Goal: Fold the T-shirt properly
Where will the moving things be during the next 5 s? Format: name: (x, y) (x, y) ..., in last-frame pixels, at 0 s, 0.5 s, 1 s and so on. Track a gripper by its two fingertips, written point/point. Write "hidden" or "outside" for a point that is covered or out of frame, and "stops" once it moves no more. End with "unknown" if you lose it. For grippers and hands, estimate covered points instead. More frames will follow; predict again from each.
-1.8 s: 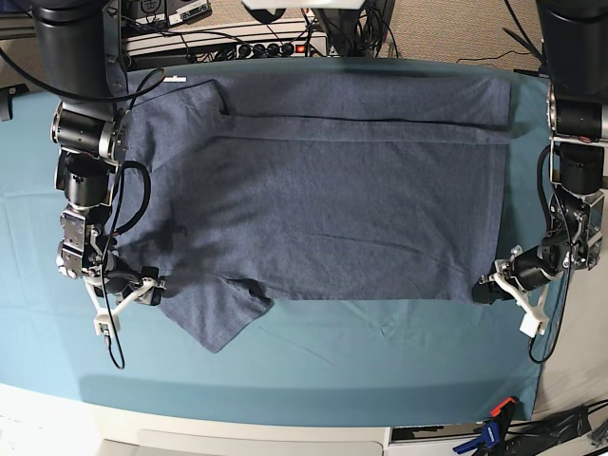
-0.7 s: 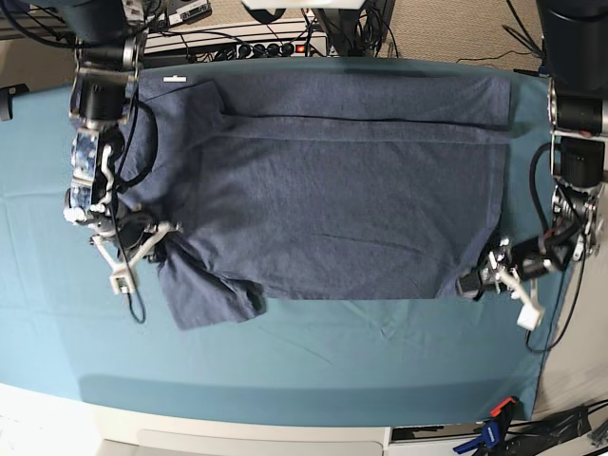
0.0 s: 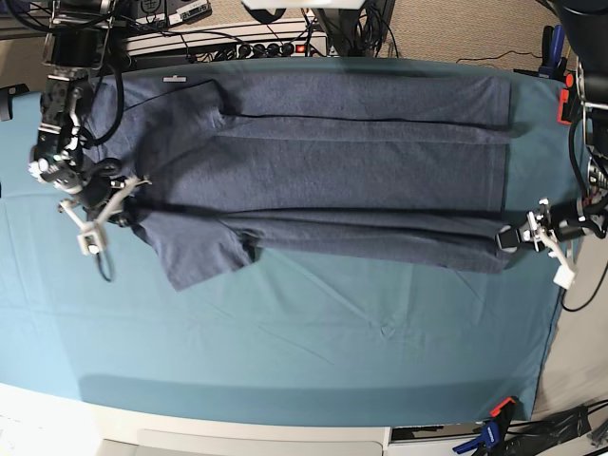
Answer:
blue-grey T-shirt: (295, 165) (290, 157) (290, 156) (290, 156) (290, 156) (290, 156) (290, 156) (290, 156) (290, 156) (290, 156) (294, 153)
robot's left gripper: (502, 247)/(502, 247) (490, 219)/(489, 219) (545, 229)/(544, 229) (537, 227)/(531, 227) (509, 232)/(500, 231) (512, 227)/(501, 224) (510, 235)/(496, 230) (495, 227)/(481, 223) (484, 223)/(480, 221) (492, 222)/(491, 221) (504, 205)/(503, 204)
robot's right gripper: (132, 213)/(130, 214) (108, 185)/(106, 185) (108, 184)/(107, 184) (108, 182)/(107, 183) (109, 183)/(108, 184) (109, 184)/(108, 184) (110, 183)/(109, 184) (110, 183)/(109, 184) (110, 184)/(109, 184) (115, 183)/(114, 184) (115, 183)/(114, 184)

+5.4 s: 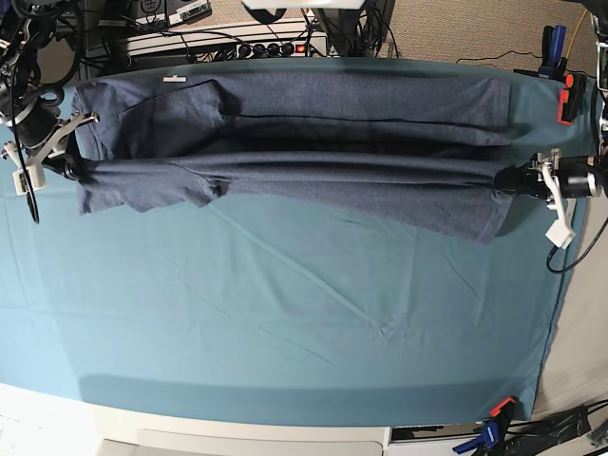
robot's left gripper: (501, 191)/(500, 191) (503, 173)/(502, 173) (493, 138)/(492, 138) (476, 131)/(475, 129) (505, 148)/(504, 147) (493, 134)/(492, 133) (491, 119)/(490, 118) (491, 119)/(490, 118) (503, 134)/(489, 121) (529, 162)/(511, 154) (524, 154)/(508, 150)
robot's right gripper: (81, 167)/(80, 167) (83, 162)/(81, 162) (83, 159)/(81, 160) (83, 159)/(81, 159) (92, 150)/(91, 151) (103, 129)/(101, 129) (102, 127)/(100, 127) (110, 122)/(108, 122) (93, 131)/(72, 135) (94, 137)/(73, 141) (92, 171)/(69, 177)

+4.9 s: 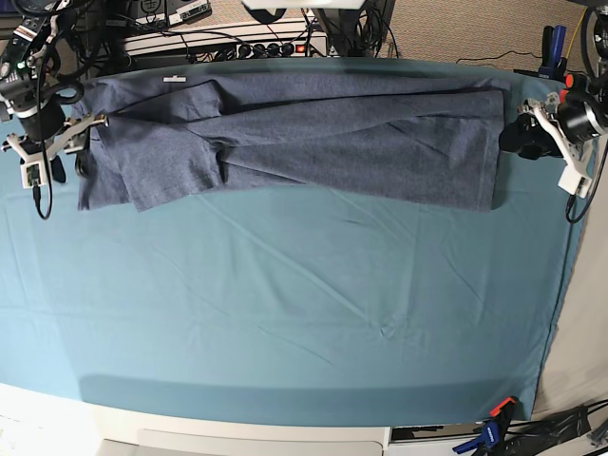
blue-grey T-shirt: (293, 136) (293, 136) (293, 136) (292, 136) (286, 134) (248, 133) (215, 134) (210, 135) stops
robot's left gripper: (524, 157)/(506, 151) (538, 159)/(526, 161) (524, 162)/(509, 161) (497, 147)/(482, 147) (467, 134)/(466, 133) (387, 142)/(385, 139) (276, 123)/(275, 119) (268, 141)/(266, 138) (238, 102)/(237, 99) (231, 123)/(229, 120) (229, 138)/(220, 115)
robot's right gripper: (89, 167)/(67, 171) (117, 181)/(94, 190) (124, 180)/(101, 189) (135, 176)/(112, 184) (135, 176)/(112, 184) (136, 175)/(112, 184) (102, 177)/(79, 182) (39, 168)/(17, 166) (40, 168)/(18, 165) (44, 165)/(23, 162) (45, 165)/(23, 162)

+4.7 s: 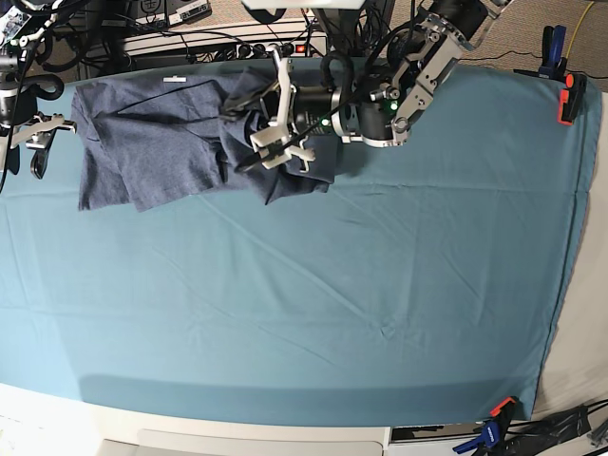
robot's left gripper: (230, 121)/(228, 115) (214, 146)/(205, 123) (276, 176)/(275, 174) (328, 137)/(327, 136) (266, 124)/(265, 123) (213, 147)/(211, 146) (215, 145)/(214, 143) (211, 132)/(210, 131) stops
robot's right gripper: (44, 165)/(23, 162) (45, 165)/(23, 162) (45, 165)/(23, 162) (45, 165)/(23, 162) (45, 165)/(23, 162) (45, 165)/(23, 162) (58, 155)/(32, 147) (91, 160)/(75, 149) (132, 159)/(113, 154) (110, 130)/(107, 130) (128, 133)/(127, 132)

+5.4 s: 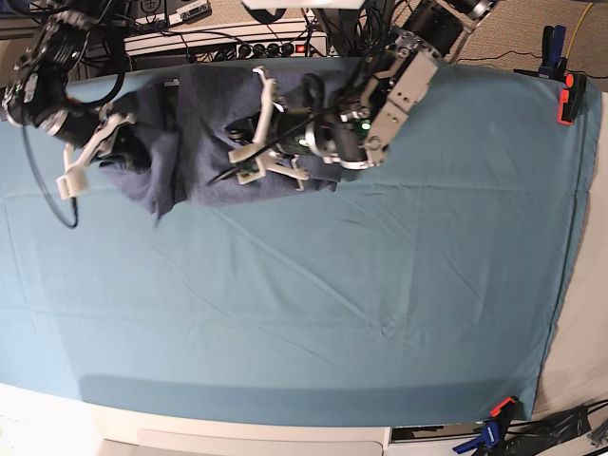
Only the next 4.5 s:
blue-grey T-shirt: (228, 134) (241, 134) (254, 133) (271, 133) stops
robot's left gripper: (235, 136)/(234, 135) (275, 135)/(274, 133) (296, 135)/(295, 133) (332, 157)/(331, 155) (349, 164)/(348, 163) (352, 167)/(351, 165) (419, 209)/(418, 207) (525, 191)/(523, 190) (527, 33)/(525, 32) outside
robot's right gripper: (152, 151)/(150, 152) (194, 130)/(192, 131) (232, 137)/(230, 138) (282, 142)/(280, 144) (305, 134)/(296, 140) (351, 122)/(338, 134) (385, 144)/(372, 159) (206, 162)/(189, 171) (75, 9)/(60, 14) outside

